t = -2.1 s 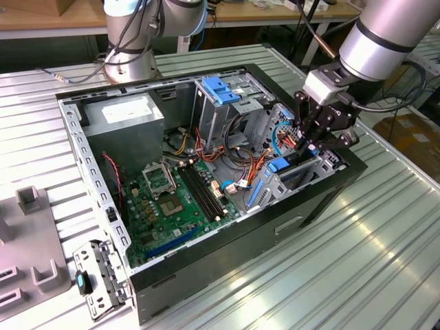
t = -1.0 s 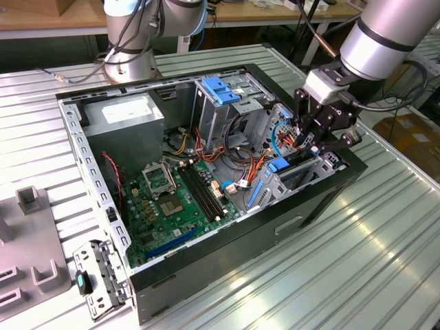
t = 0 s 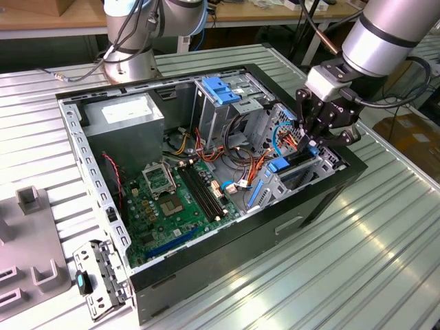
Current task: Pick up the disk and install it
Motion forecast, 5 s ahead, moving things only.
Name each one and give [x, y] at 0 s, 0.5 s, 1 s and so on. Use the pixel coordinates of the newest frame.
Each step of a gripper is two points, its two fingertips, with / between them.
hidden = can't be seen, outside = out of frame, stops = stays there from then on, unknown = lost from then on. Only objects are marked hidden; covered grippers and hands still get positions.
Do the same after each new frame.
gripper: [303, 147]/[303, 148] [303, 147]/[303, 148] [303, 147]/[303, 148] [303, 147]/[303, 148] [305, 143]/[305, 143] [306, 138]/[307, 138] [308, 132]/[308, 132] [307, 128]/[307, 128] [303, 123]/[303, 124] [300, 121]/[300, 121] [298, 120]/[302, 123]

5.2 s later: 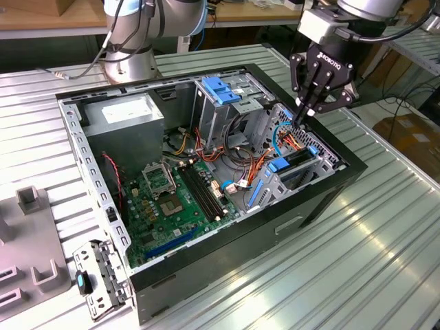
gripper: [298, 119]/[301, 122] [295, 118]/[299, 121] [295, 120]/[298, 123] [294, 123]/[297, 126] [293, 126]/[296, 129] [293, 126]/[296, 129] [292, 126]/[298, 131] [292, 126]/[297, 131] [297, 134]/[299, 137] [296, 135]/[298, 137] [297, 139]/[299, 142]

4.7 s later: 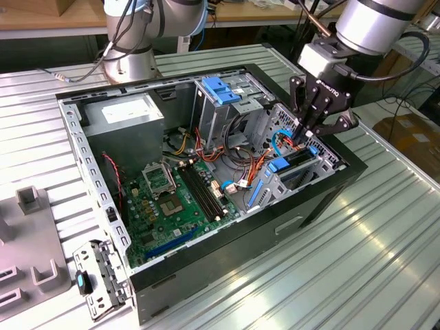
gripper: [297, 138]/[299, 140] [297, 140]/[299, 142] [296, 141]/[299, 144] [296, 142]/[298, 145] [296, 143]/[298, 146] [294, 144]/[297, 146] [294, 145]/[296, 147] [294, 146]/[296, 148] stops

